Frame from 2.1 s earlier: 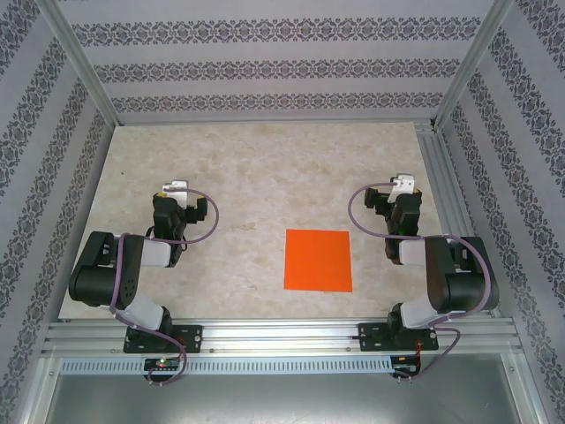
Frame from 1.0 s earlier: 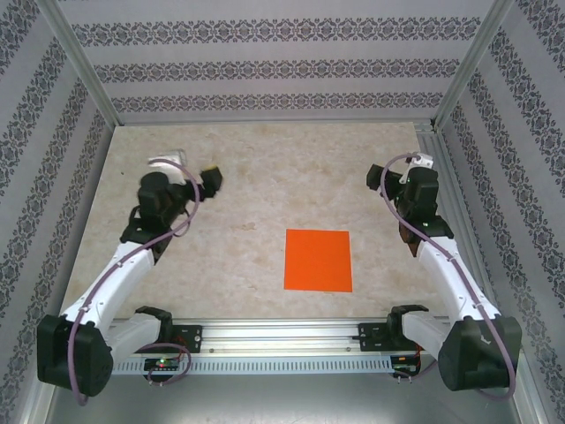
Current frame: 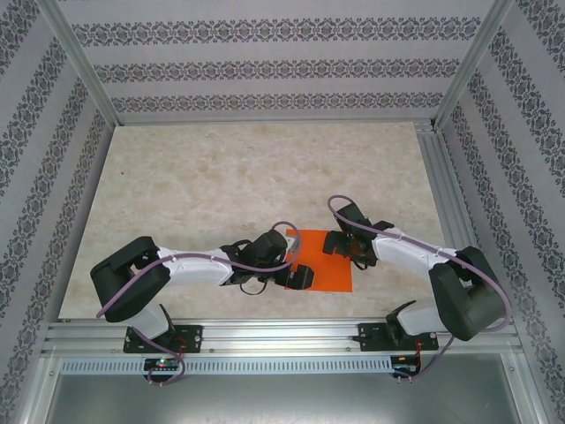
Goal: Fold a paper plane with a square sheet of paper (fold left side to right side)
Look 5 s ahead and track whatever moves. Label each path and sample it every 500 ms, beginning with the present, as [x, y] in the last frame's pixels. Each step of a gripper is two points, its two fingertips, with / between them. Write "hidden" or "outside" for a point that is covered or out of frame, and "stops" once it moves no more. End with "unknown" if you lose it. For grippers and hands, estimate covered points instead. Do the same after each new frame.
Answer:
orange paper sheet: [318, 260] [317, 260] [314, 259] [311, 258] [310, 255] [309, 255] [310, 245] [311, 220] [312, 195] [313, 179] [313, 178]
robot's left gripper: [285, 274]/[310, 279] [289, 273]/[313, 278] [289, 272]/[314, 277] [290, 272]/[315, 276] [292, 270]/[316, 271] [294, 267]/[315, 267] [300, 266]/[312, 266] [299, 250]/[306, 249] [291, 208]/[296, 205] [294, 192]/[298, 189] [290, 192]/[294, 188]
robot's right gripper: [330, 248]/[359, 256] [320, 252]/[350, 259] [312, 252]/[341, 260] [309, 247]/[332, 260] [311, 252]/[327, 263] [311, 254]/[326, 264] [315, 247]/[329, 257] [344, 222]/[355, 236] [342, 203]/[345, 216] [326, 178]/[324, 186] [323, 182]/[323, 182]

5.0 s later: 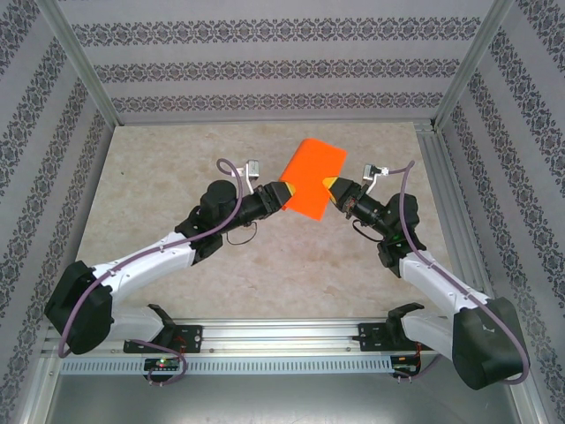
orange paper sheet: [313, 178] [325, 171] [296, 167] [294, 175] [293, 182] [283, 220] [278, 242] [282, 241] [285, 239] stops
robot's left gripper: [289, 192]/[294, 188] [226, 177]/[241, 168] [240, 174]/[249, 187] [254, 176]/[258, 190] [261, 179]/[261, 179] [258, 223]/[258, 223] [255, 235]/[256, 235] [260, 231]/[269, 228] [271, 234]/[279, 230] [277, 229]/[286, 225] [278, 230]/[287, 226]
robot's right gripper: [323, 182]/[323, 182] [331, 162]/[331, 162] [317, 172]/[317, 172] [321, 177]/[321, 177] [325, 178]/[327, 176] [326, 211]/[338, 212] [301, 238]/[310, 241] [297, 243]/[304, 246] [297, 231]/[303, 235] [288, 216]/[293, 222] [282, 220]/[286, 224]

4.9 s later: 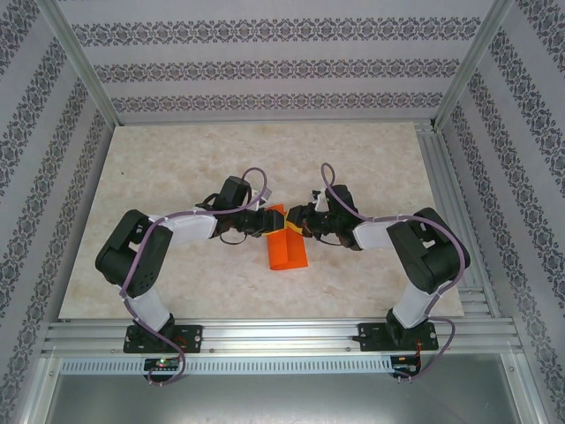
robot's left gripper: [278, 230]/[286, 226] [278, 230]/[286, 227] [279, 231]/[287, 227] [279, 230]/[288, 226] [267, 227]/[280, 223] [270, 240]/[284, 236] [271, 240]/[285, 236] [273, 240]/[289, 238] stops
robot's right gripper: [283, 220]/[286, 224] [282, 220]/[285, 224] [282, 221]/[285, 224] [285, 225]/[285, 225] [292, 223]/[292, 223] [293, 223]/[294, 224] [301, 220]/[305, 224] [309, 220]/[314, 224] [309, 221]/[314, 225] [305, 224]/[309, 227] [302, 226]/[305, 229]

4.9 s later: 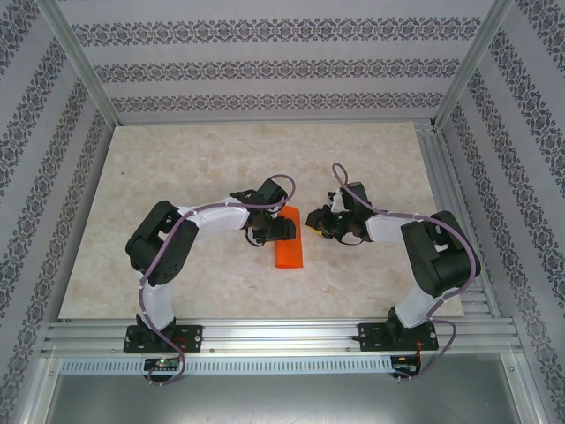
robot's right gripper: [304, 224]/[308, 227] [299, 229]/[302, 232] [301, 230]/[302, 231] [304, 228]/[306, 230] [299, 229]/[300, 230] [296, 232]/[297, 233] [296, 235]/[297, 236] [297, 234]/[298, 235] [296, 233]/[297, 234] [295, 231]/[297, 232] [307, 227]/[309, 228]

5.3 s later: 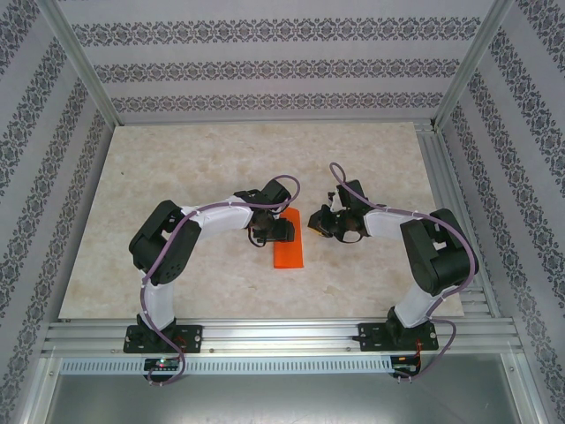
robot's right gripper: [307, 227]/[309, 228] [307, 227]/[309, 228] [299, 231]/[300, 232] [296, 234]/[298, 235] stops

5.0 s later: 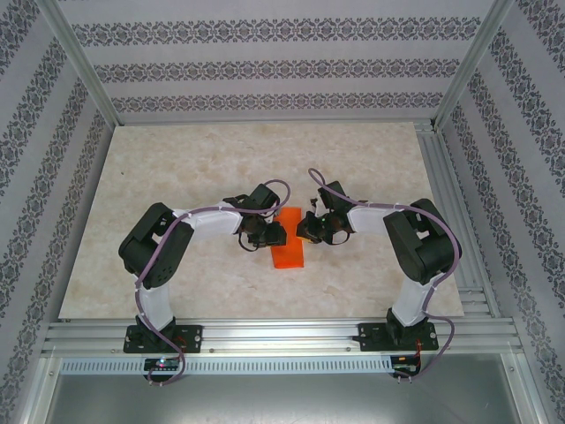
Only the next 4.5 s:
robot's left gripper: [275, 245]/[282, 244] [275, 245]/[282, 244] [275, 245]/[282, 244] [275, 246]/[283, 245] [277, 249]/[285, 249] [279, 256]/[287, 257] [283, 261]/[291, 261] [287, 266]/[295, 267] [289, 271]/[297, 272] [286, 279]/[295, 280]
robot's right gripper: [296, 236]/[298, 237] [292, 221]/[294, 222] [283, 219]/[285, 220] stops

